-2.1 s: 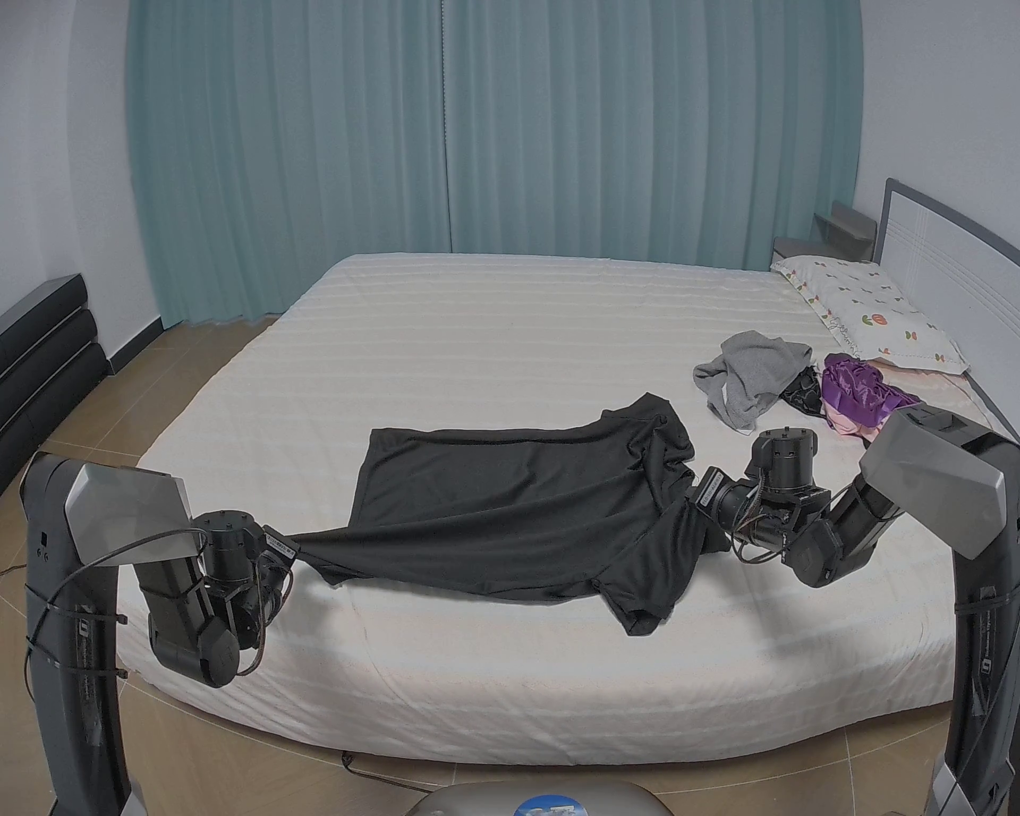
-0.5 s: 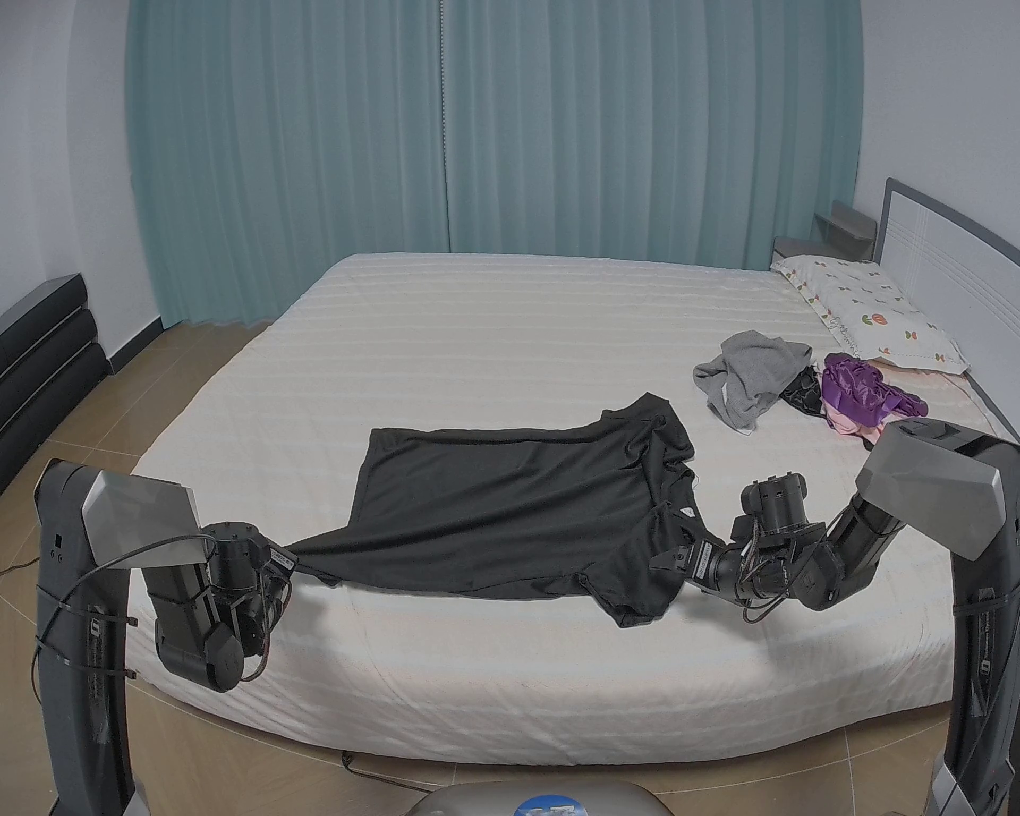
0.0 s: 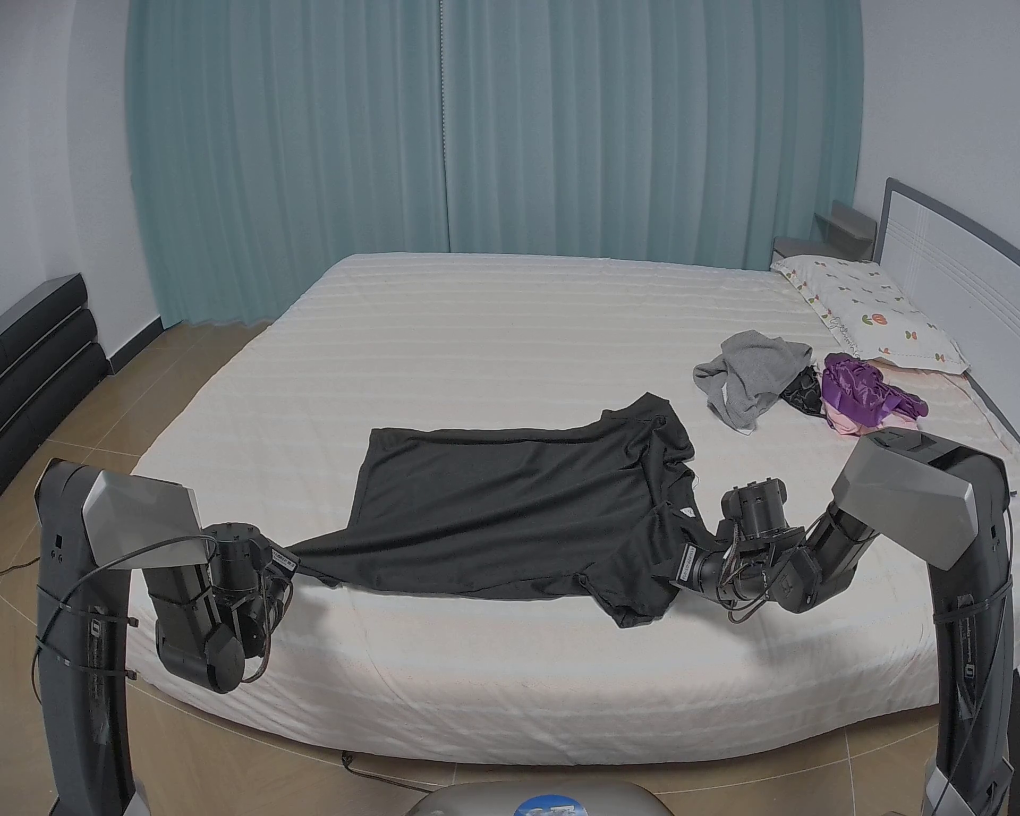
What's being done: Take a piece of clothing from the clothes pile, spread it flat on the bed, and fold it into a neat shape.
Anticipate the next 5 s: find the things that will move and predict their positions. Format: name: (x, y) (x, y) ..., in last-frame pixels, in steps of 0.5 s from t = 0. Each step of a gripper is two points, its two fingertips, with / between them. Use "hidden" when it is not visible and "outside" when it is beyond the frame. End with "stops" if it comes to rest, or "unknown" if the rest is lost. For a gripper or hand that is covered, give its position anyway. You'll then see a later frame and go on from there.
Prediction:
black T-shirt: (534, 512) (537, 521) (541, 532) (546, 543) (547, 543) (547, 543) (550, 545) (550, 548) (550, 548) (551, 550) (583, 553)
robot's left gripper: (275, 561)/(277, 559) (283, 582)/(284, 580) (296, 614)/(299, 612) (300, 625)/(303, 623) (299, 626)/(301, 624) (296, 631)/(298, 629) (293, 638)/(296, 637) (290, 645)/(299, 640) (272, 639)/(323, 601) (273, 621)/(315, 575) (277, 623)/(320, 577)
robot's right gripper: (655, 572)/(681, 583) (690, 594)/(693, 595) (734, 658)/(737, 659) (713, 657)/(761, 673) (722, 612)/(775, 632) (742, 610)/(750, 613) (774, 620)/(777, 622) (766, 624)/(775, 628) (746, 585)/(786, 625) (758, 570)/(794, 613) (758, 563)/(794, 606)

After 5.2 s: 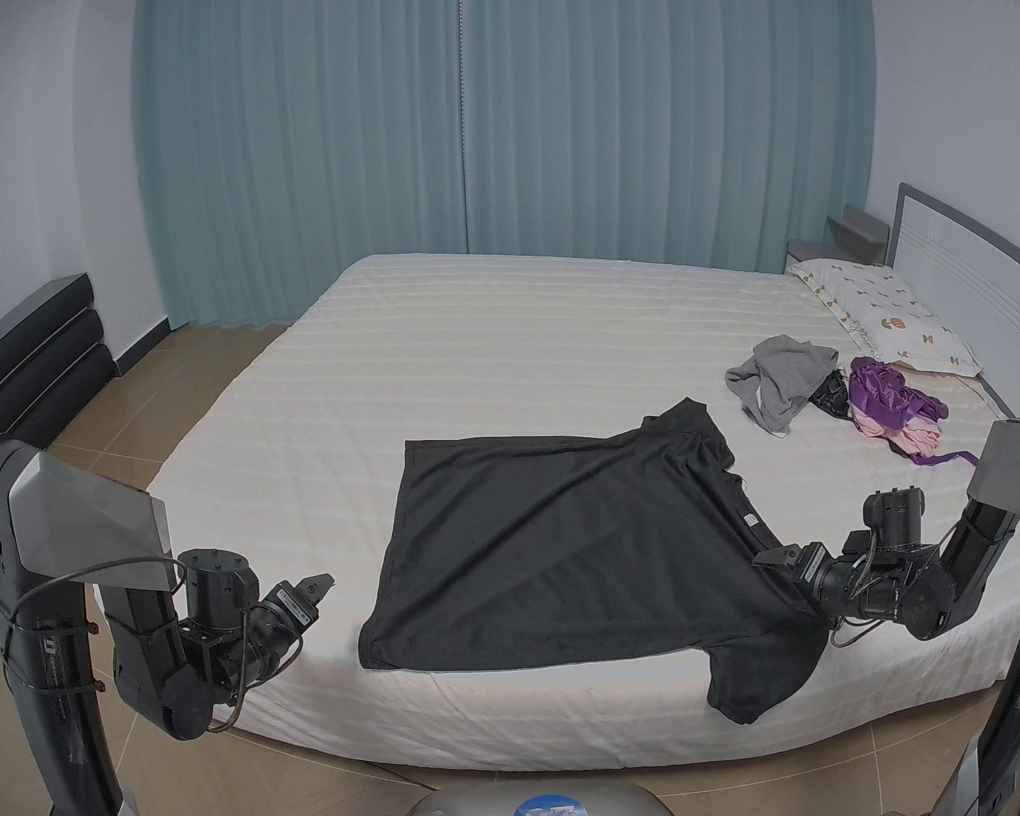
black T-shirt: (596, 555) (598, 555) (579, 558) (580, 573) (580, 580) (581, 597) (582, 608) stops
robot's left gripper: (282, 626)/(326, 580) (289, 630)/(335, 585) (294, 632)/(341, 589) (300, 634)/(348, 592) (302, 622)/(349, 578) (299, 621)/(345, 577) (310, 593)/(355, 548) (339, 507)/(384, 462) (362, 505)/(405, 467) (369, 509)/(411, 471) (375, 464)/(377, 462)
robot's right gripper: (757, 562)/(793, 605) (757, 561)/(793, 605) (756, 561)/(792, 604) (753, 561)/(790, 604) (751, 557)/(788, 599) (751, 558)/(787, 600) (750, 560)/(786, 602) (749, 564)/(786, 606) (746, 569)/(783, 610) (741, 578)/(779, 618) (744, 545)/(782, 585)

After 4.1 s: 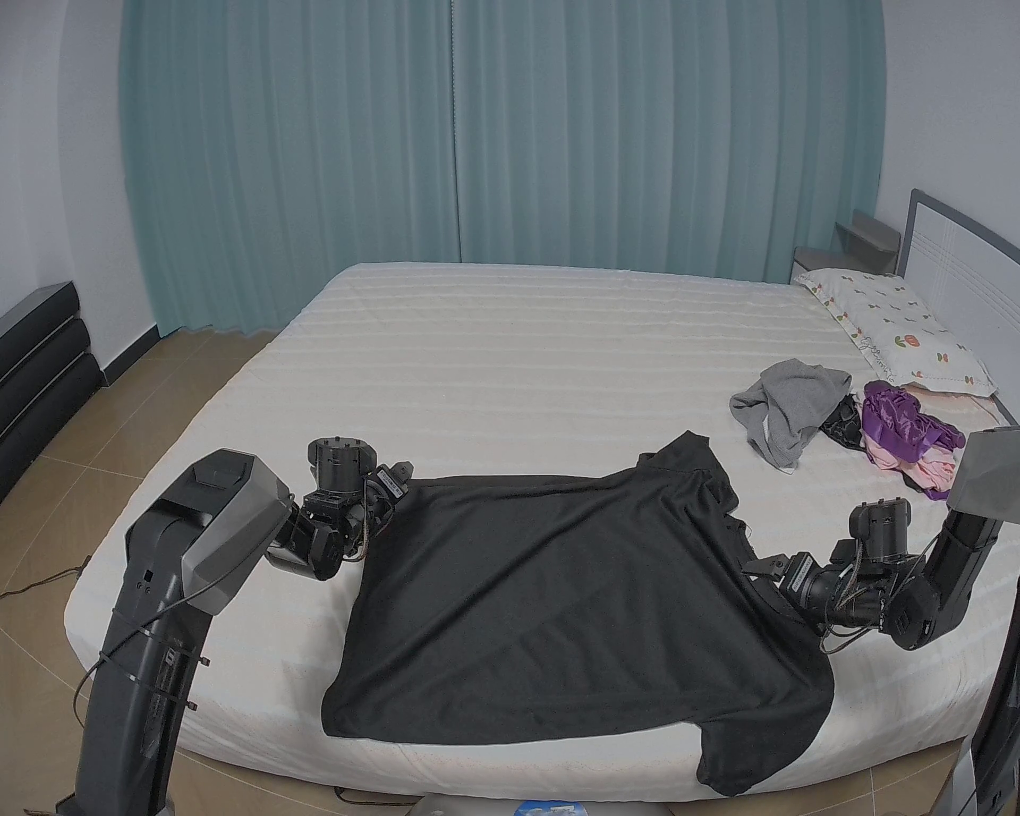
black T-shirt: (582, 609) (579, 607) (577, 605) (573, 601) (565, 595) (556, 593) (557, 593) (563, 583) (564, 576) (566, 569) (566, 581)
robot's left gripper: (364, 507)/(407, 469) (373, 502)/(409, 470) (369, 458)/(371, 457) (350, 434)/(353, 432) (333, 412)/(335, 409) (320, 413)/(322, 411) (320, 419)/(322, 417) (321, 415)/(323, 412) (326, 403)/(329, 401) (334, 418)/(336, 416) (345, 445)/(348, 443)
robot's right gripper: (745, 571)/(783, 612) (739, 579)/(778, 618) (745, 528)/(783, 568) (717, 458)/(758, 494) (685, 451)/(727, 482) (667, 469)/(711, 494) (692, 472)/(699, 476) (727, 429)/(730, 431) (752, 382)/(755, 384) (745, 406)/(748, 408) (736, 440)/(739, 442)

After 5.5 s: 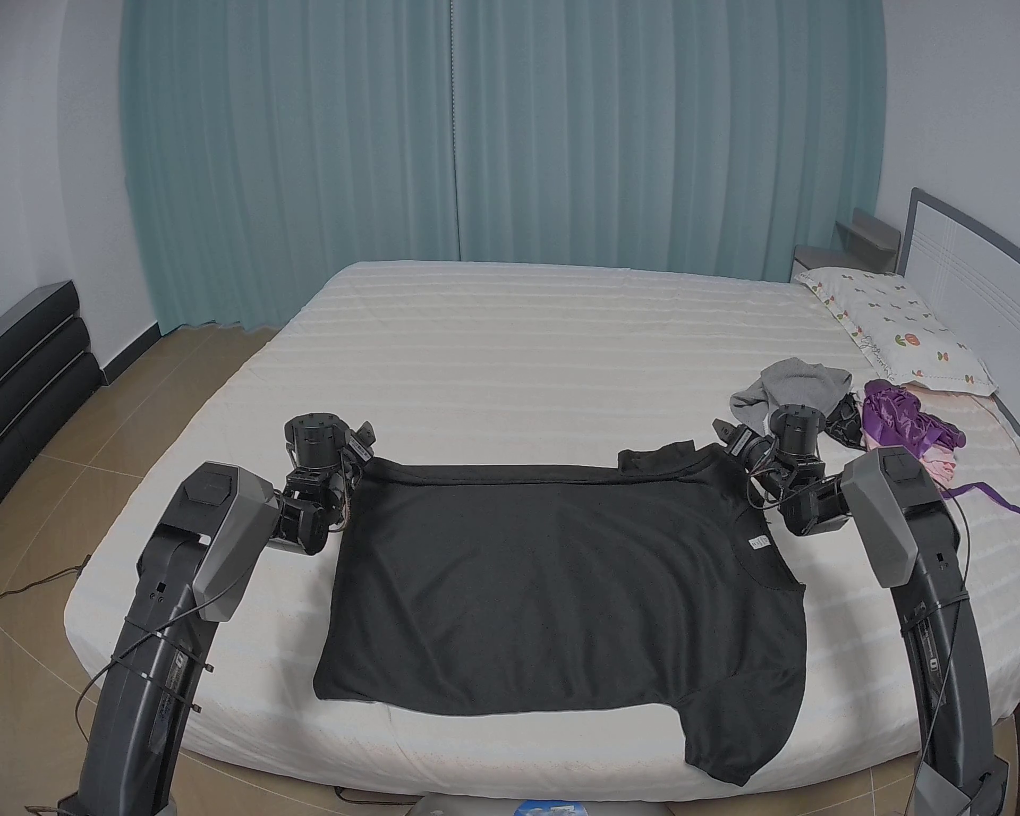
black T-shirt: (566, 588) (564, 584) (563, 580) (561, 575) (552, 565) (542, 555) stops
robot's left gripper: (323, 465)/(364, 429) (304, 495)/(347, 455) (288, 583)/(334, 537) (292, 655)/(336, 605) (299, 661)/(340, 607) (305, 662)/(346, 609) (292, 656)/(337, 609) (292, 644)/(344, 607) (305, 636)/(337, 615) (297, 636)/(300, 634) (282, 631)/(285, 629)
robot's right gripper: (720, 426)/(759, 454) (731, 457)/(769, 492) (753, 535)/(789, 578) (752, 596)/(784, 642) (752, 603)/(784, 650) (750, 604)/(782, 650) (750, 604)/(782, 650) (747, 602)/(780, 648) (747, 602)/(780, 648) (745, 608)/(780, 651) (742, 615)/(783, 650)

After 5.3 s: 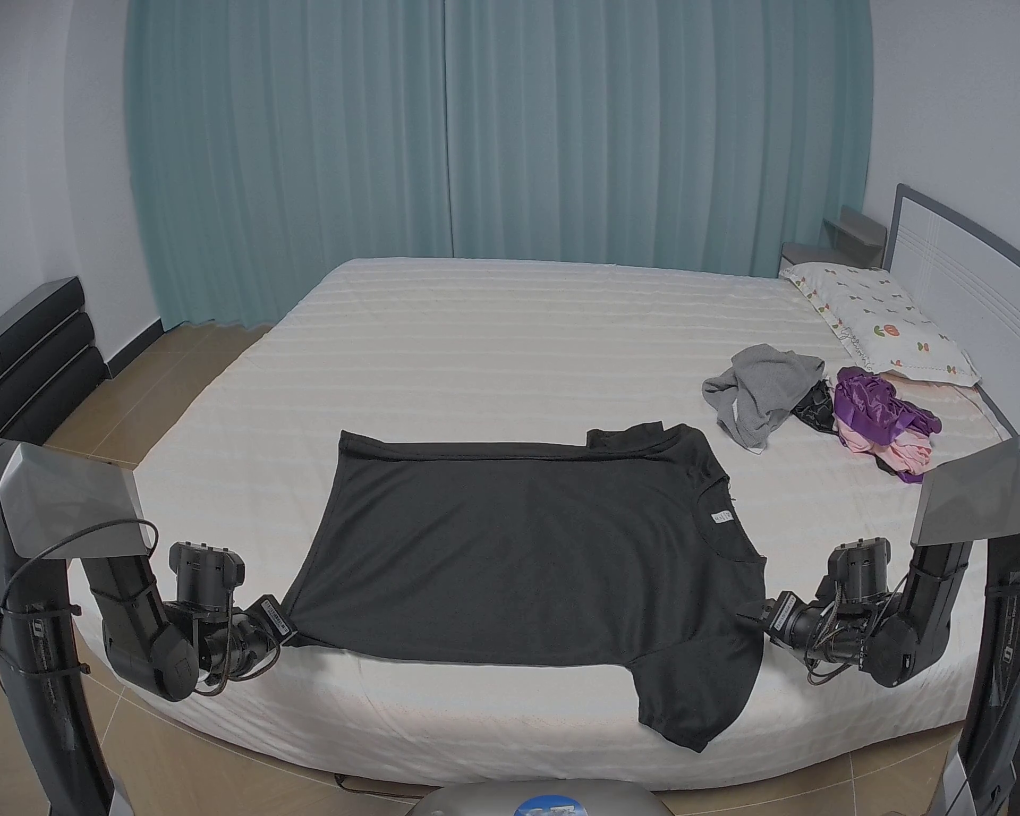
black T-shirt: (537, 556) (537, 555) (536, 554) (535, 553) (535, 553) (535, 553) (535, 553) (535, 553) (539, 556) (540, 572) (541, 587)
robot's left gripper: (280, 630)/(283, 628) (280, 632)/(283, 630) (281, 633)/(284, 631) (282, 635)/(284, 633) (282, 635)/(285, 633) (282, 635)/(285, 633) (282, 635)/(285, 633) (282, 635)/(285, 633) (280, 641)/(283, 639) (270, 651)/(273, 649) (264, 668)/(267, 667)
robot's right gripper: (740, 611)/(773, 638) (760, 604)/(763, 606) (741, 573)/(764, 590) (736, 592)/(777, 614) (723, 648)/(766, 656) (706, 653)/(749, 659) (707, 657)/(745, 662) (738, 654)/(741, 655) (761, 668)/(763, 668) (771, 676)/(773, 676) (774, 719)/(776, 719)

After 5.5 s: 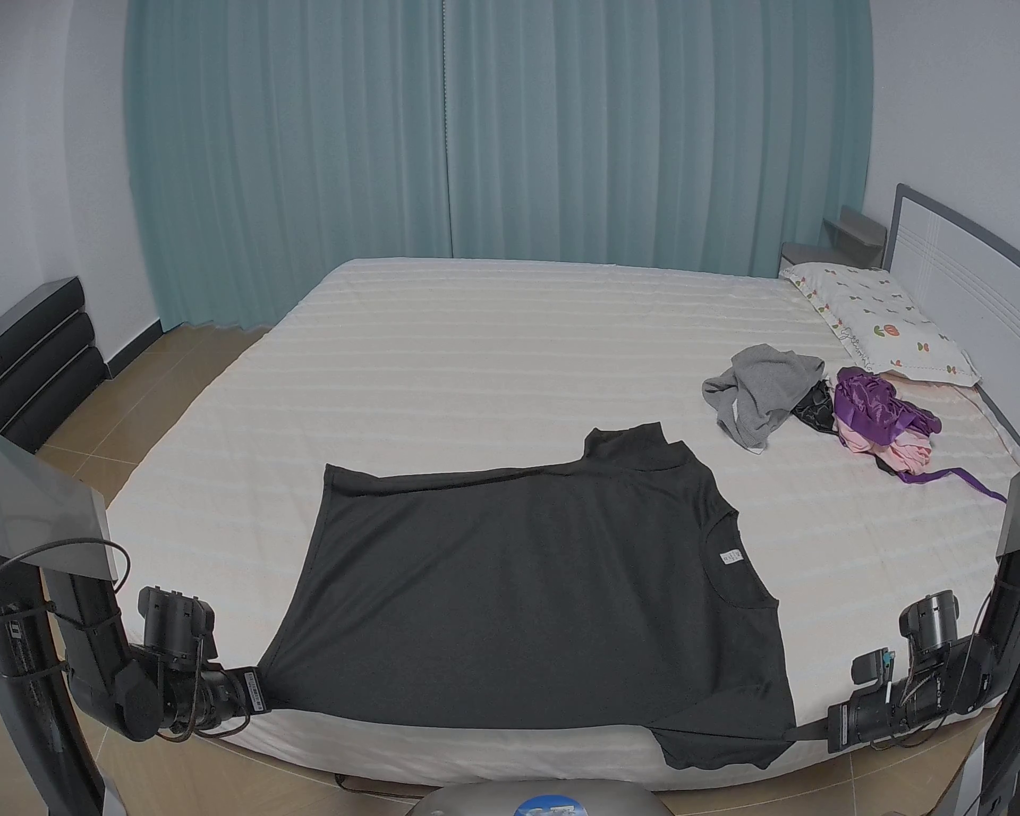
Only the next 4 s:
black T-shirt: (542, 602) (542, 620) (542, 634) (539, 609) (538, 602) (537, 594) stops
robot's left gripper: (253, 691)/(256, 691) (245, 722)/(249, 722) (240, 737)/(243, 738) (235, 666)/(239, 665) (230, 628)/(234, 627) (227, 636)/(231, 635) (225, 621)/(228, 620) (228, 605)/(232, 604) (238, 596)/(241, 595)
robot's right gripper: (786, 736)/(788, 735) (795, 753)/(797, 752) (803, 759)/(805, 757) (803, 706)/(806, 706) (803, 642)/(805, 642) (808, 648)/(810, 649) (815, 634)/(817, 634) (807, 620)/(810, 620) (798, 614)/(801, 615)

